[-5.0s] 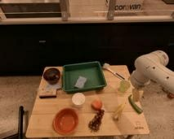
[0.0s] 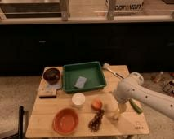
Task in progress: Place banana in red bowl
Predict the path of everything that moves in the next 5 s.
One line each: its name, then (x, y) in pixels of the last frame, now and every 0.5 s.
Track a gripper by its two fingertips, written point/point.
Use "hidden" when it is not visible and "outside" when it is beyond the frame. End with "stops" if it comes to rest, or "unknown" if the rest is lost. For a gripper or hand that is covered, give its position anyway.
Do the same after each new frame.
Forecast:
robot's right gripper: (120, 109)/(110, 92) (119, 110)/(109, 93) (119, 111)/(109, 94) (120, 112)/(110, 95) (120, 113)/(110, 96) (120, 114)/(111, 97) (120, 115)/(111, 98) stops

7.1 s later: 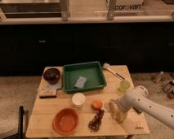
yellow banana: (119, 111) (119, 111) (116, 110) (113, 108) (107, 104) (104, 104) (99, 105) (91, 110) (84, 113) (77, 117) (73, 120)
robot's right gripper: (120, 117)/(111, 99) (118, 114)/(112, 102) (116, 109)/(115, 106) (111, 107)/(110, 106) (106, 105)/(105, 104) (105, 101)/(104, 100) (99, 104)/(98, 103) (91, 108)/(89, 107) (82, 113)/(81, 112) (76, 118)/(75, 117) (72, 120)/(70, 119)

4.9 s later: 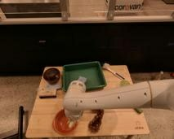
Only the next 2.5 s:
yellow banana: (73, 119) (69, 121) (67, 121) (65, 120) (64, 120) (63, 119)
robot's right gripper: (73, 120)/(71, 119) (68, 121)/(67, 121) (66, 122)/(65, 121) (63, 122)/(61, 121) (61, 122)/(60, 121) (61, 120)/(60, 119)

